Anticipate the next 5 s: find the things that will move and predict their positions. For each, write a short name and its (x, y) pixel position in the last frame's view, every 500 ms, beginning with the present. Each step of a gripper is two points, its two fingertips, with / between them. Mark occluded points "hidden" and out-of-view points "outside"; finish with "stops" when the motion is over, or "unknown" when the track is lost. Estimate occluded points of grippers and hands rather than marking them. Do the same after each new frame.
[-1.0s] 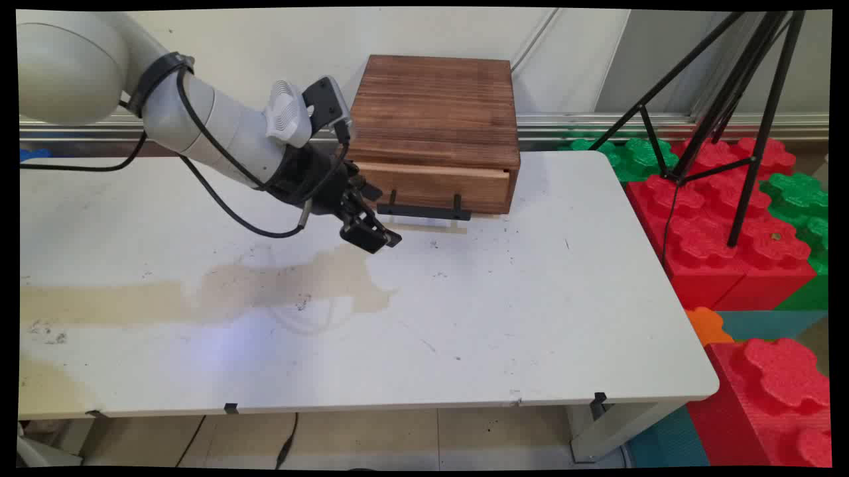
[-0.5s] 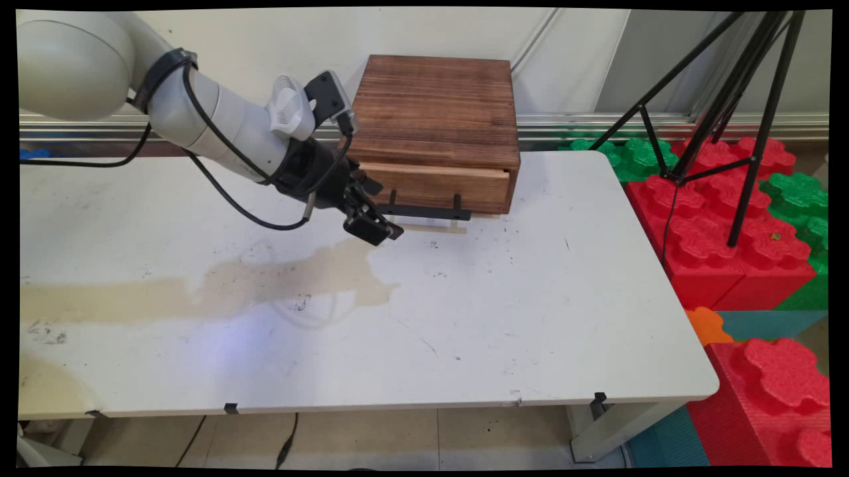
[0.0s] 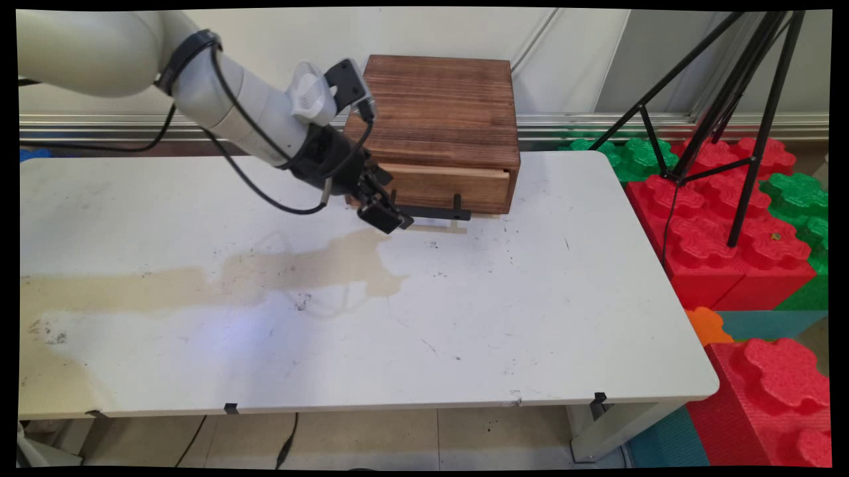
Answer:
wooden drawer with black handle: (430, 142) (430, 142) (430, 142) (430, 142) (430, 142) (430, 144) (429, 154) (428, 168) (427, 183) (425, 196) (424, 210)
robot gripper: (410, 223)/(390, 179) (419, 221)/(401, 178) (427, 219)/(411, 178) (435, 225)/(420, 185) (439, 236)/(425, 196) (441, 248)/(428, 207) (441, 264)/(428, 221) (439, 284)/(426, 239) (436, 304)/(424, 257) (434, 325)/(422, 274) (431, 346)/(419, 292)

